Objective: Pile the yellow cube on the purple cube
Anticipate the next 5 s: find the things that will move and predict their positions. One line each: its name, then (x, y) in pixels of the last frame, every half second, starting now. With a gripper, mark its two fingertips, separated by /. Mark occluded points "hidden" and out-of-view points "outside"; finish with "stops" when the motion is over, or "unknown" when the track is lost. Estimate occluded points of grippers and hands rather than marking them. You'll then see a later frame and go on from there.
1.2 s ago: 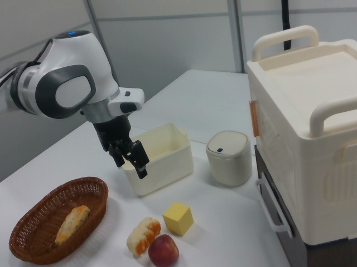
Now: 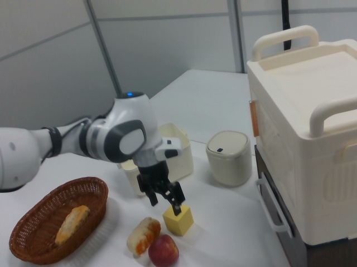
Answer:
yellow cube: (178, 219) (179, 219) (180, 217) (183, 215) (184, 214) hidden hidden hidden hidden hidden hidden
gripper: (178, 213)/(157, 205) (186, 222)/(165, 214) (189, 220)/(168, 212) (187, 222)/(171, 216) (205, 220)/(189, 214) outside outside outside (256, 262)/(216, 249) (164, 185)/(143, 175) (136, 174)/(117, 165)

